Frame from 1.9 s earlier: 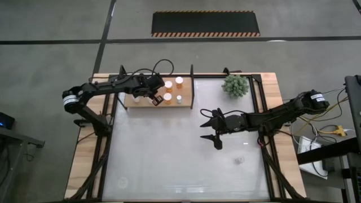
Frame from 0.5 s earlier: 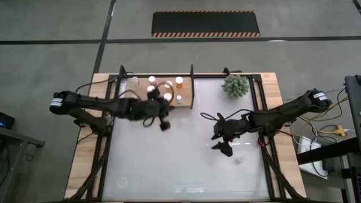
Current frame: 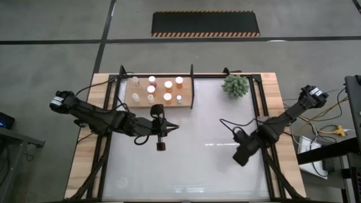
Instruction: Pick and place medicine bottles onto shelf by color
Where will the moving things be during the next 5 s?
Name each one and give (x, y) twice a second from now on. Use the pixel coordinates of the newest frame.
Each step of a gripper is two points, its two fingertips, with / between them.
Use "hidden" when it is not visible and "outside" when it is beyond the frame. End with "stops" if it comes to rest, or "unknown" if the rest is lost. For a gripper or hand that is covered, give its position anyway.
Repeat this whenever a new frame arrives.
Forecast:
robot's left gripper: (179, 126)/(179, 126) (179, 125)/(179, 125) (179, 125)/(179, 125) (179, 125)/(179, 125) (178, 132)/(178, 132) (172, 139)/(172, 139) (171, 136)/(171, 136) (174, 139)/(174, 139) (185, 139)/(185, 143) (195, 133)/(196, 142) (191, 135)/(191, 144)
robot's right gripper: (239, 159)/(244, 152) (239, 164)/(245, 158) (240, 165)/(243, 161) (224, 161)/(227, 157) (196, 147)/(197, 142) (189, 142)/(190, 137) (188, 141)/(189, 134) (200, 142)/(200, 134) (210, 144)/(209, 138) (215, 142)/(213, 135) (215, 142)/(213, 135)

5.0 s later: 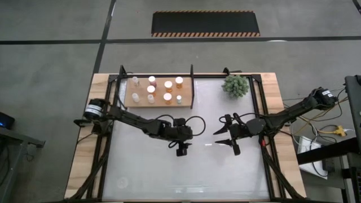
robot's left gripper: (191, 135)/(191, 144) (190, 134)/(191, 142) (190, 134)/(191, 142) (191, 136)/(192, 143) (189, 136)/(189, 141) (167, 102)/(169, 106) (138, 84)/(142, 86) stops

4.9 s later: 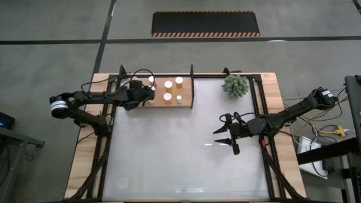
robot's left gripper: (138, 87)/(143, 87) (137, 87)/(145, 88) (140, 82)/(149, 84) (156, 115)/(156, 126) (142, 119)/(143, 124) (136, 117)/(136, 118) (140, 124)/(140, 124) (142, 126)/(142, 126) (144, 127)/(144, 127) stops
robot's right gripper: (214, 141)/(213, 134) (214, 141)/(213, 134) (214, 141)/(213, 134) (215, 140)/(213, 133) (216, 129)/(215, 122) (225, 125)/(224, 118) (230, 122)/(230, 116) (233, 122)/(233, 119) (234, 121)/(234, 119) (227, 114)/(227, 113) (227, 118)/(227, 116)

